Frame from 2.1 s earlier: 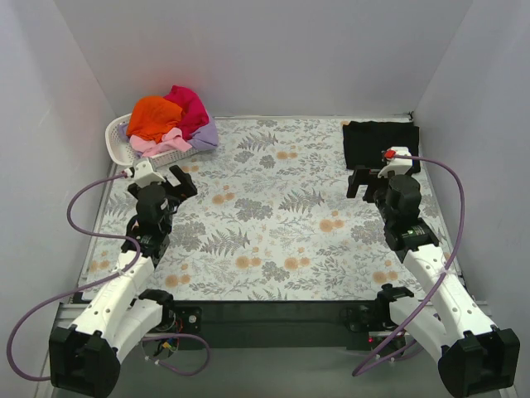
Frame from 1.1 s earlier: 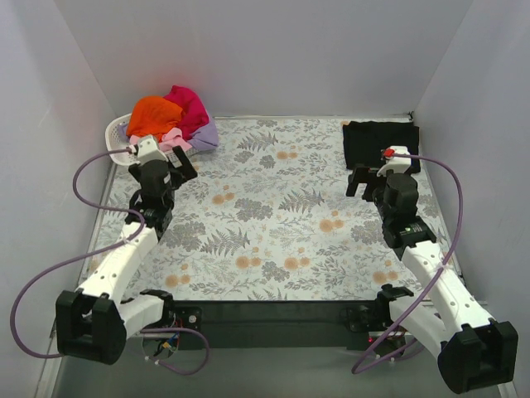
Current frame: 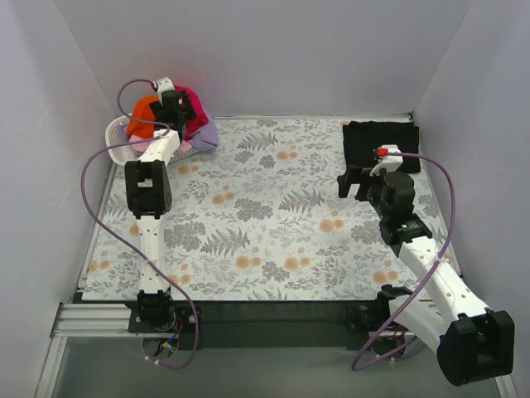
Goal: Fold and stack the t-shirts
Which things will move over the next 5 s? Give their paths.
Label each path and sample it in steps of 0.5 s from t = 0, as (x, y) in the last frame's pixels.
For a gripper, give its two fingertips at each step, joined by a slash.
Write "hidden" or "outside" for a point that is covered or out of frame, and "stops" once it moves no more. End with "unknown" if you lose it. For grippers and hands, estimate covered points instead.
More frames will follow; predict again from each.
orange t-shirt: (154, 118) (153, 117) (152, 117) (187, 91) (256, 174) (284, 218) (289, 222) (292, 224) (293, 223) (293, 219) (284, 206)
robot's left gripper: (167, 119)/(185, 111) (162, 120)/(180, 113) (168, 115)/(171, 114) (182, 51)/(185, 51) (244, 93)/(247, 95) (225, 172)/(244, 169) (237, 225)/(255, 225) (240, 238)/(259, 237) (249, 239)/(260, 238) (258, 202)/(261, 202) (251, 126)/(254, 126)
robot's right gripper: (339, 176)/(370, 175) (334, 179)/(364, 176) (332, 180)/(361, 177) (331, 180)/(360, 176) (334, 177)/(363, 173) (323, 184)/(351, 179) (292, 201)/(317, 191) (293, 200)/(318, 190) (295, 199)/(321, 188) (287, 205)/(311, 193) (273, 214)/(297, 199)

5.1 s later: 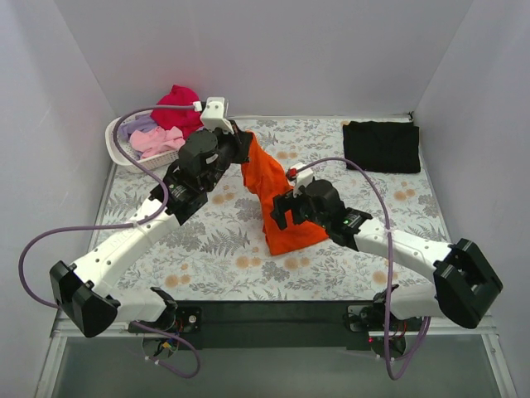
orange t-shirt: (282, 203) (263, 194) (244, 185) (252, 187) (267, 198) (268, 204) stops
robot's left gripper: (248, 133)/(252, 133) (236, 131)/(240, 131) (212, 124)/(215, 123) (189, 122)/(193, 121) (219, 169)/(222, 169) (216, 174)/(219, 173) (212, 175)/(215, 175) (197, 170)/(200, 169) (201, 172)/(204, 171) (202, 176)/(205, 175) (203, 177)/(206, 176)
robot's right gripper: (271, 213)/(293, 200) (256, 233)/(273, 219) (279, 204)/(281, 202) (306, 147)/(311, 145) (292, 192)/(311, 183) (294, 208)/(309, 202) (304, 206)/(307, 205) (339, 179)/(343, 178) (333, 185)/(350, 182) (330, 185)/(350, 182) (324, 203)/(340, 200)

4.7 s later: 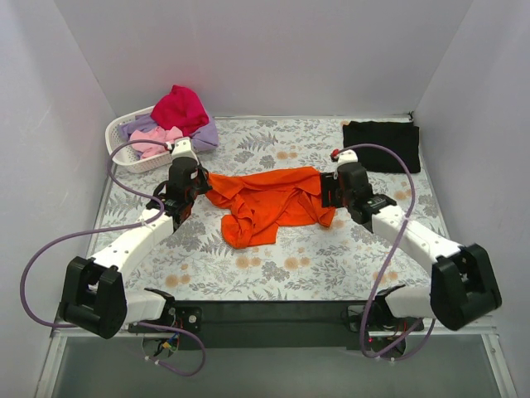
orange t-shirt: (268, 202) (268, 202) (268, 202) (269, 202) (272, 195) (275, 204) (278, 215) (281, 213) (281, 139) (284, 155) (285, 168)
robot's left gripper: (203, 176)/(206, 176) (203, 177)/(206, 176) (203, 177)/(206, 177) (202, 178)/(205, 177) (196, 163)/(199, 162) (183, 112)/(187, 111) (134, 118)/(137, 119) (162, 107)/(165, 109) (213, 77)/(216, 76) (194, 64)/(196, 63) (225, 204)/(226, 203)
robot's right gripper: (323, 194)/(342, 191) (325, 202)/(339, 200) (328, 202)/(337, 201) (330, 200)/(333, 199) (354, 161)/(357, 161) (382, 116)/(385, 116) (457, 103)/(462, 101) (422, 104)/(427, 103) (365, 95)/(368, 94) (375, 63)/(379, 62) (360, 195)/(362, 194)

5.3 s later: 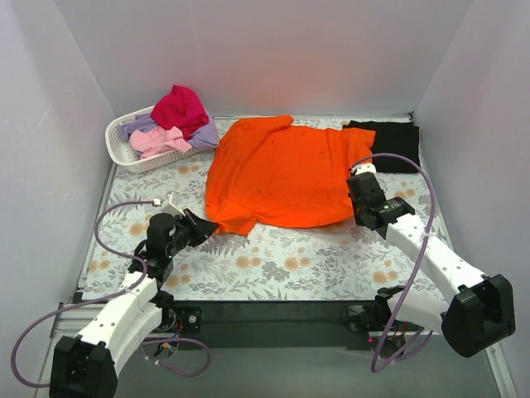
orange t-shirt: (283, 174) (281, 181) (284, 186) (289, 188) stops
robot's left gripper: (216, 225)/(218, 224) (217, 230)/(219, 229) (208, 238)/(225, 226) (202, 236)/(223, 221) (198, 246)/(219, 231) (198, 247)/(219, 232) (198, 246)/(219, 231) (200, 246)/(221, 232) (207, 252)/(227, 238) (219, 255)/(233, 242) (226, 254)/(227, 252)
robot's right gripper: (366, 215)/(369, 214) (368, 221)/(370, 220) (357, 227)/(373, 224) (336, 203)/(363, 197) (309, 204)/(328, 198) (254, 239)/(266, 228) (244, 248)/(254, 239) (250, 245)/(251, 243) (258, 246)/(260, 245) stops

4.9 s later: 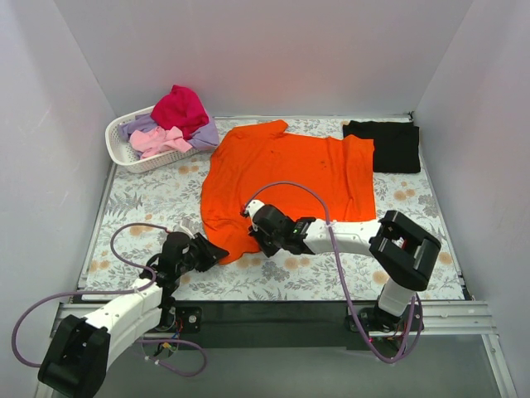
orange t-shirt: (288, 189) (288, 189) (288, 189) (288, 189) (288, 189) (288, 189) (289, 192) (288, 193) (293, 185) (295, 179) (295, 175)
robot's left gripper: (225, 255)/(229, 252) (225, 252)/(227, 251) (229, 245)/(231, 244) (229, 247)/(231, 246) (229, 247)/(231, 246) (230, 244)/(232, 243) (229, 242)/(230, 241) (231, 240)/(233, 238) (239, 205)/(241, 204) (240, 188)/(242, 187) (239, 171)/(241, 170)
robot's right gripper: (259, 248)/(261, 247) (288, 232)/(307, 223) (354, 225)/(378, 232) (368, 232)/(389, 246) (371, 246)/(376, 250) (373, 246)/(375, 247) (371, 250)/(373, 251) (374, 240)/(376, 241) (369, 218)/(371, 219) (370, 196)/(372, 197) (374, 185)/(376, 186)

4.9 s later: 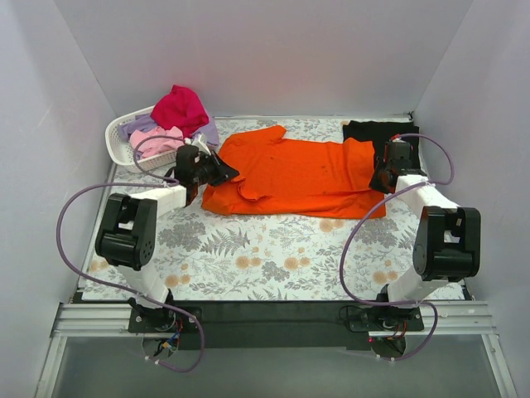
robot's left gripper: (238, 173)/(240, 172) (237, 174)/(238, 173) (238, 168)/(240, 167) (236, 164)/(238, 163) (234, 161)/(236, 159) (220, 164)/(239, 155) (194, 204)/(214, 193) (193, 210)/(209, 201) (200, 206)/(204, 204) (200, 205)/(202, 204) (197, 203)/(199, 201)
robot's right gripper: (374, 186)/(376, 187) (373, 186)/(375, 187) (374, 186)/(376, 187) (373, 186)/(376, 187) (373, 186)/(376, 186) (363, 176)/(383, 181) (361, 184)/(382, 190) (359, 186)/(381, 192) (360, 186)/(382, 192) (367, 203)/(388, 211) (376, 212)/(378, 213)

